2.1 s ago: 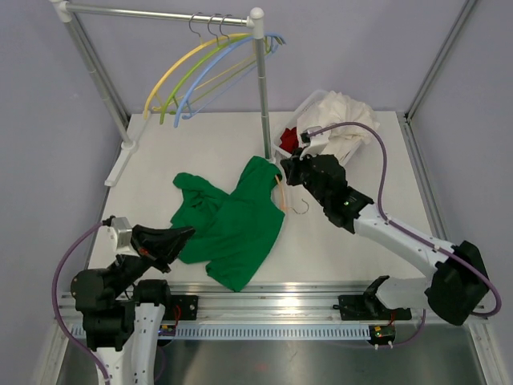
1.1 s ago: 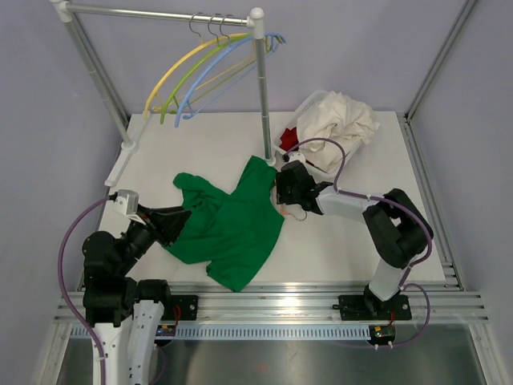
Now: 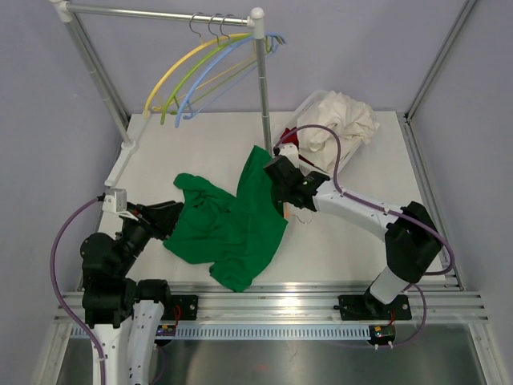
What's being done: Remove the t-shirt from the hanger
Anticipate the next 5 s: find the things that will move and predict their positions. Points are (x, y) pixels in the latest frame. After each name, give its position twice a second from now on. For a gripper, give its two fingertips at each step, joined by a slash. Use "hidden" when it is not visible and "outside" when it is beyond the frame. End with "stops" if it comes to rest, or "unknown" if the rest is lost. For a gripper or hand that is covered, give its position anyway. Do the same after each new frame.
green t-shirt: (230, 221) (232, 216) (237, 206) (238, 200) (239, 205) (242, 219) stops
orange hanger: (277, 210) (277, 208) (275, 204) (273, 207) (274, 216) (278, 231) (279, 233) (279, 233) (279, 232) (276, 229) (273, 226)
robot's left gripper: (175, 201)/(182, 202) (178, 196)/(183, 196) (230, 213)/(238, 217) (243, 207)/(258, 216) (260, 207)/(278, 223) (251, 200)/(268, 214) (253, 209)/(270, 224) stops
robot's right gripper: (286, 191)/(286, 191) (291, 185)/(291, 185) (294, 185)/(294, 185) (293, 187)/(293, 187) (286, 191)/(286, 191) (289, 201)/(292, 202) (291, 216)/(304, 222) (285, 213)/(297, 218) (287, 213)/(298, 218) (291, 219)/(303, 224) (290, 213)/(290, 213)

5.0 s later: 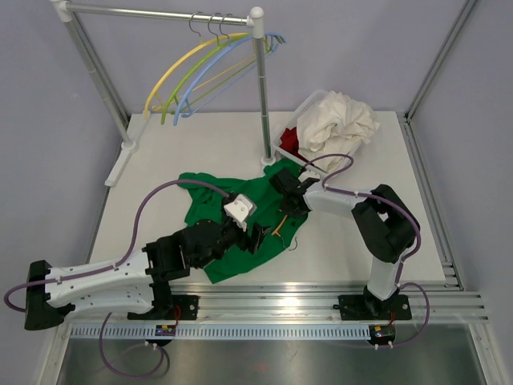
green t-shirt: (242, 217) (240, 223) (239, 229) (240, 226) (241, 222) (244, 230) (247, 242) (246, 242) (237, 241) (232, 239) (231, 239)
orange hanger: (273, 226) (277, 233) (280, 239) (279, 238) (275, 235) (279, 245) (286, 258) (285, 258) (273, 255) (268, 252) (268, 253)
robot's left gripper: (252, 211)/(270, 227) (264, 219)/(280, 238) (273, 221)/(287, 239) (281, 231)/(289, 242) (284, 234)/(284, 234) (278, 236)/(278, 236) (280, 238)/(280, 238) (280, 235)/(287, 244) (277, 230)/(287, 243) (270, 225)/(282, 240) (265, 225)/(277, 240)
robot's right gripper: (290, 213)/(290, 213) (296, 213)/(296, 213) (299, 221)/(299, 221) (297, 219)/(297, 219) (297, 218)/(297, 218) (289, 213)/(299, 218) (287, 209)/(300, 215) (297, 245)/(309, 250) (294, 247)/(294, 247) (283, 242)/(285, 242) (280, 242)/(282, 243)

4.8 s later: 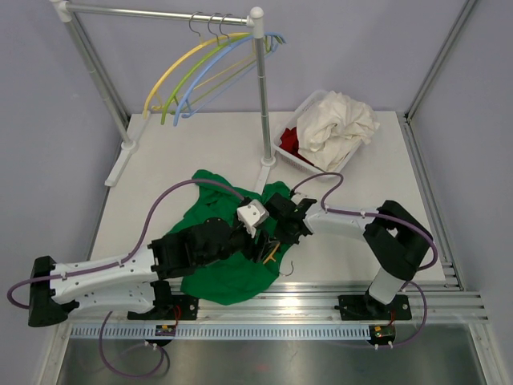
green t-shirt: (231, 239) (232, 240) (236, 238) (240, 237) (239, 237) (239, 237) (242, 237) (244, 236) (242, 232) (235, 225) (237, 227)
orange hanger: (267, 252) (269, 254) (281, 249) (289, 249) (289, 248) (288, 248) (288, 247) (286, 246) (276, 241) (256, 228) (257, 229)
robot's left gripper: (266, 226)/(278, 240) (266, 226)/(278, 241) (279, 239)/(290, 260) (286, 245)/(298, 265) (288, 237)/(303, 255) (294, 248)/(302, 259) (297, 250)/(297, 251) (297, 249)/(297, 249) (286, 242)/(286, 243) (265, 228)/(266, 228) (266, 230)/(266, 230)
robot's right gripper: (281, 242)/(283, 243) (282, 242)/(282, 242) (298, 233)/(298, 233) (305, 235)/(305, 235) (302, 237)/(302, 237) (301, 237)/(301, 237) (302, 236)/(302, 236) (298, 232)/(307, 235) (302, 222)/(318, 226) (288, 219)/(306, 214) (279, 230)/(295, 212)

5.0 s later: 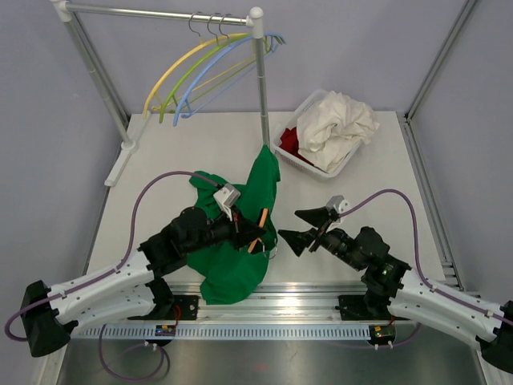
green t-shirt: (236, 227) (238, 226) (240, 226) (243, 224) (245, 224) (245, 226) (242, 233) (238, 234) (233, 231) (226, 227) (245, 221)
orange hanger: (256, 229) (261, 229) (265, 229) (273, 227) (277, 221) (274, 211) (254, 196) (218, 188) (169, 187) (156, 194) (161, 200)
robot's left gripper: (265, 230)/(266, 230) (271, 237)/(271, 237) (275, 238)/(276, 238) (277, 242)/(277, 242) (284, 244)/(284, 244) (276, 251)/(276, 252) (258, 229)/(258, 229) (191, 197)/(191, 197) (187, 206)/(187, 206) (178, 211)/(178, 211) (183, 219)/(183, 220)
robot's right gripper: (279, 230)/(295, 212) (272, 229)/(287, 211) (281, 206)/(281, 206) (293, 166)/(293, 166) (299, 144)/(299, 144) (291, 179)/(291, 179) (257, 257)/(257, 257) (250, 262)/(264, 240) (232, 263)/(246, 243) (214, 251)/(223, 242) (258, 219)/(259, 219)

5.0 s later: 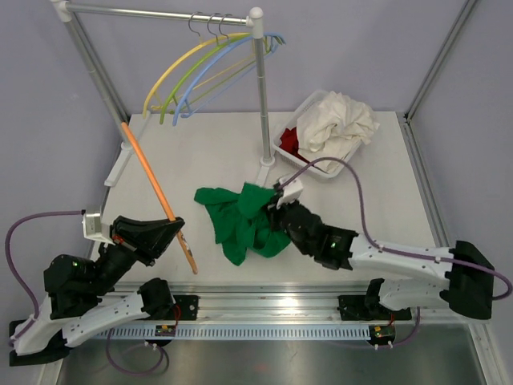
green t-shirt: (247, 221) (302, 125) (324, 112) (326, 139) (323, 147) (327, 145) (332, 142) stops
orange hanger: (161, 201) (160, 200) (160, 200) (161, 201) (163, 201) (164, 201) (173, 200) (186, 198) (194, 195) (192, 195) (200, 196)
robot's left gripper: (182, 220)/(182, 220) (180, 220)/(181, 220) (181, 220)/(181, 221) (183, 220)/(183, 221) (184, 220)/(184, 221) (184, 219)/(184, 220) (193, 218)/(193, 219) (209, 213)/(209, 213) (212, 212)/(212, 213) (211, 212)/(211, 212) (208, 209)/(208, 210)
robot's right gripper: (266, 202)/(266, 202) (311, 84)/(311, 84) (348, 64)/(348, 64) (323, 133)/(323, 133) (313, 134)/(327, 141) (305, 123)/(327, 126) (255, 211)/(257, 189) (229, 245)/(226, 224) (217, 251)/(214, 238) (215, 251)/(214, 247) (215, 249)/(215, 249)

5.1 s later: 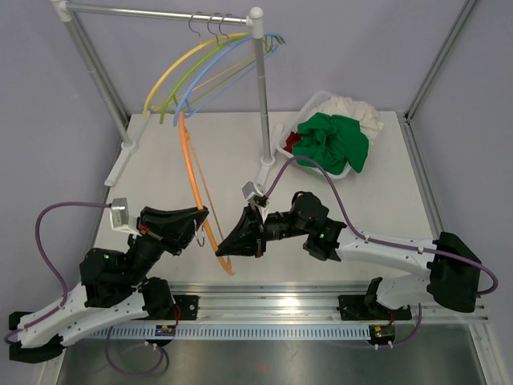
orange hanger: (202, 197) (198, 193) (196, 193) (199, 196) (206, 196) (217, 181) (232, 173) (236, 177) (234, 185) (226, 186) (217, 186)
robot's left gripper: (206, 208)/(207, 210) (207, 209)/(207, 209) (208, 211)/(208, 211) (206, 214)/(206, 214) (196, 206)/(201, 221) (186, 202)/(195, 225) (196, 194)/(215, 215) (203, 190)/(224, 205) (208, 191)/(222, 199) (225, 196)/(227, 197) (220, 194)/(220, 195)
robot's right gripper: (216, 250)/(216, 250) (213, 250)/(212, 248) (210, 256)/(208, 247) (205, 250)/(205, 250) (207, 249)/(207, 249) (205, 226)/(205, 226) (214, 203)/(214, 203) (215, 212)/(215, 212) (213, 221)/(213, 221) (214, 221)/(214, 221) (208, 227)/(218, 218)

